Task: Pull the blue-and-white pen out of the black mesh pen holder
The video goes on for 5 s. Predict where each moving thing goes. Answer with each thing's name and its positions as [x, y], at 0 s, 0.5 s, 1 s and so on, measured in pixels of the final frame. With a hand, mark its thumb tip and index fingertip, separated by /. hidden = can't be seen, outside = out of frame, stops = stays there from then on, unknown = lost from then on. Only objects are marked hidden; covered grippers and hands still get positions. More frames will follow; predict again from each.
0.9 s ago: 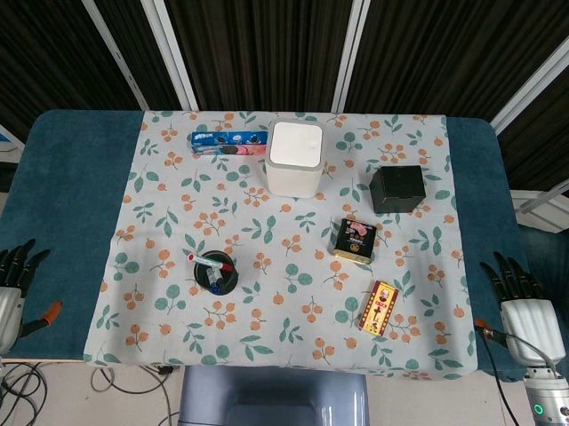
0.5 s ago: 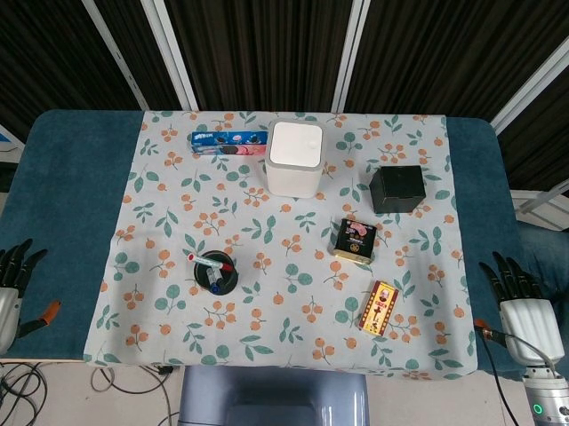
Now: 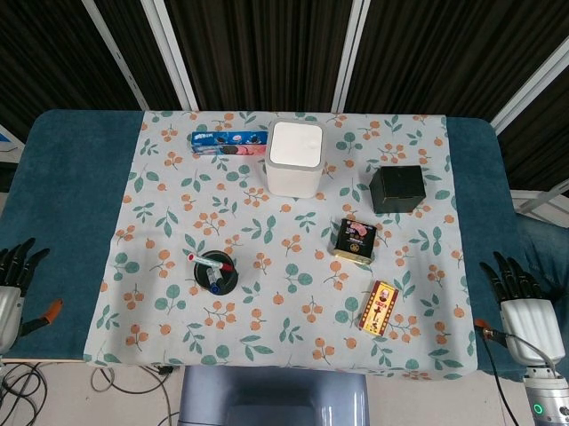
blue-and-white pen: [212, 280] [212, 280] [212, 280] [212, 280] [212, 280] [214, 280] [215, 280] [215, 280] [212, 277] [159, 239] [136, 234]
left robot hand: [60, 300]/[49, 249] [100, 296]/[98, 251] [182, 298]/[192, 262] [205, 295]/[202, 266] [210, 292]/[207, 269] [212, 292]/[212, 271] [214, 294]/[217, 280] [214, 294]/[216, 283] [208, 292]/[212, 281] [154, 262]/[156, 249] [131, 241]/[132, 231]

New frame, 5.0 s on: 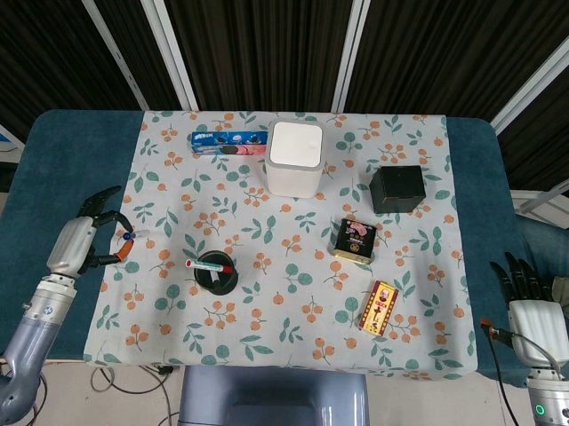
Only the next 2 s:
blue-and-white pen: [136, 234] [166, 235] [188, 234] [199, 231] [203, 228]
left robot hand: [131, 241]/[132, 231] [162, 238]/[163, 229] [184, 237]/[187, 215] [164, 232]/[163, 191] [140, 227]/[132, 176]

